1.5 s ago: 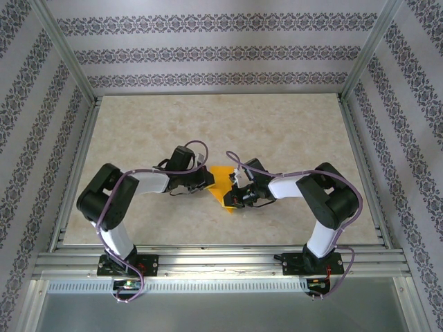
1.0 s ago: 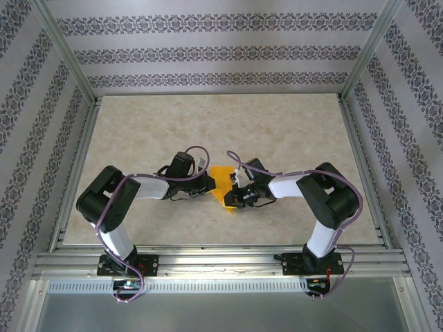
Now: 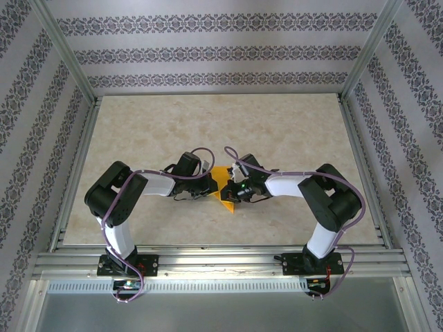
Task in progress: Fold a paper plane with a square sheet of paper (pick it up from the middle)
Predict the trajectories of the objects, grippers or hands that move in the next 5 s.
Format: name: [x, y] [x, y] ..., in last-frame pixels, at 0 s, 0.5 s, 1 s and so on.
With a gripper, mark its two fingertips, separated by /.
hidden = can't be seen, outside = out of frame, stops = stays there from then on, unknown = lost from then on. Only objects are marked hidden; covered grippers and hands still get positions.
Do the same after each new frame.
orange paper sheet: [222, 184] [222, 184] [222, 184] [222, 184] [223, 185] [218, 185] [213, 185] [212, 186] [212, 185] stops
robot's left gripper: [218, 190]/[218, 190] [218, 190]/[218, 190] [218, 190]/[218, 190] [218, 190]/[218, 190] [218, 191]/[218, 191] [209, 192]/[209, 192] [198, 180]/[205, 176] [196, 185]/[202, 181] [196, 189]/[203, 184] stops
robot's right gripper: [221, 199]/[221, 199] [219, 199]/[219, 199] [222, 201]/[222, 201] [221, 205]/[221, 205] [232, 215]/[233, 215] [233, 194]/[235, 195] [223, 189]/[227, 191] [223, 191]/[226, 192] [225, 190]/[225, 190] [223, 187]/[223, 187] [223, 185]/[223, 185]

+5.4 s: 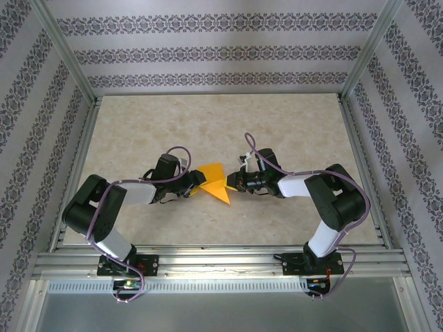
orange paper sheet: [213, 181] [214, 182] [217, 180] [211, 179] [206, 178] [201, 177] stops
robot's left gripper: [199, 187]/[206, 181] [202, 184]/[208, 177] [206, 177]/[208, 174] [206, 176]/[207, 175] [196, 176]/[196, 175] [195, 173]/[195, 172] [195, 174]/[195, 173] [196, 175]/[196, 174] [193, 178]/[197, 173] [192, 175]/[195, 171] [194, 174]/[194, 174]
robot's right gripper: [223, 184]/[224, 184] [224, 185]/[225, 185] [226, 186]/[227, 186] [229, 187]/[231, 189] [218, 198]/[225, 193] [210, 199]/[215, 193] [210, 192]/[215, 186] [210, 191]/[213, 187] [212, 190]/[212, 189] [212, 192]/[213, 191] [214, 194]/[216, 192]

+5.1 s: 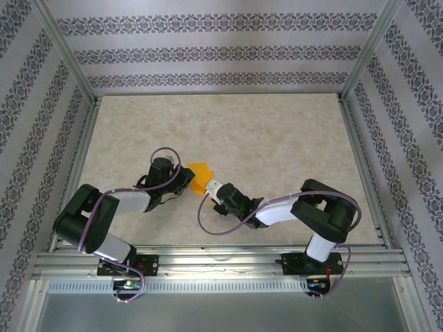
robot's left gripper: [194, 174]/[194, 174] [195, 174]/[195, 173] [195, 174]/[195, 173] [194, 175]/[196, 172] [187, 172]/[191, 165] [186, 173]/[190, 167] [190, 176]/[193, 172] [197, 178]/[199, 176] [198, 176]/[199, 174] [197, 182]/[198, 181] [196, 183]/[197, 182]
robot's right gripper: [215, 195]/[217, 192] [218, 194]/[219, 193] [217, 193]/[219, 191] [218, 192]/[218, 192] [213, 194]/[213, 194] [209, 195]/[209, 195] [208, 194]/[208, 194] [205, 190]/[206, 191] [208, 192]/[208, 192] [212, 192]/[212, 192] [213, 192]/[213, 192]

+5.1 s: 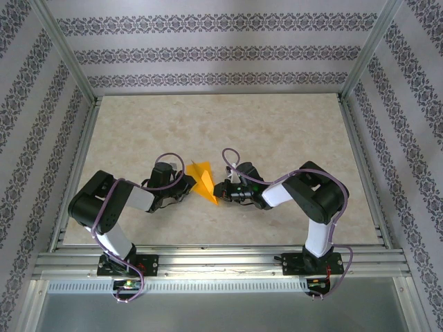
robot's left gripper: [196, 182]/[196, 182] [197, 174]/[197, 173] [204, 174]/[204, 174] [200, 178]/[201, 177] [197, 183]/[197, 183] [198, 181]/[198, 180] [206, 174]/[207, 174] stops

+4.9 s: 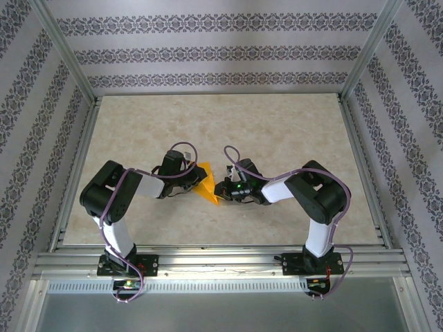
robot's right gripper: [214, 193]/[214, 193] [214, 193]/[214, 193] [214, 193]/[214, 193] [214, 195]/[215, 195] [215, 199]/[216, 199] [217, 201]/[218, 202] [217, 203]/[217, 204] [217, 203]/[220, 204] [210, 189]/[211, 189] [208, 195]/[209, 195] [210, 202]/[210, 202]

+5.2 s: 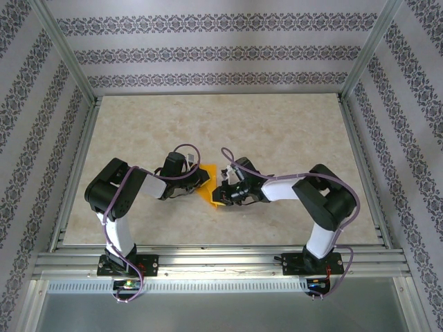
orange paper sheet: [206, 182] [206, 182] [206, 182] [206, 182] [204, 183] [199, 185] [195, 187] stops
robot's left gripper: [210, 178]/[210, 177] [209, 178]/[210, 178] [209, 178]/[209, 178] [209, 178]/[209, 178] [207, 179]/[207, 178] [201, 180]/[201, 180] [198, 182]/[198, 182] stops
robot's right gripper: [211, 200]/[212, 201] [216, 193]/[218, 195] [214, 196]/[215, 196] [212, 201]/[213, 202] [210, 200]/[213, 202] [210, 189]/[210, 189] [201, 191]/[201, 191] [199, 195]/[199, 195] [201, 199]/[201, 199] [202, 203]/[202, 203] [205, 209]/[205, 210]

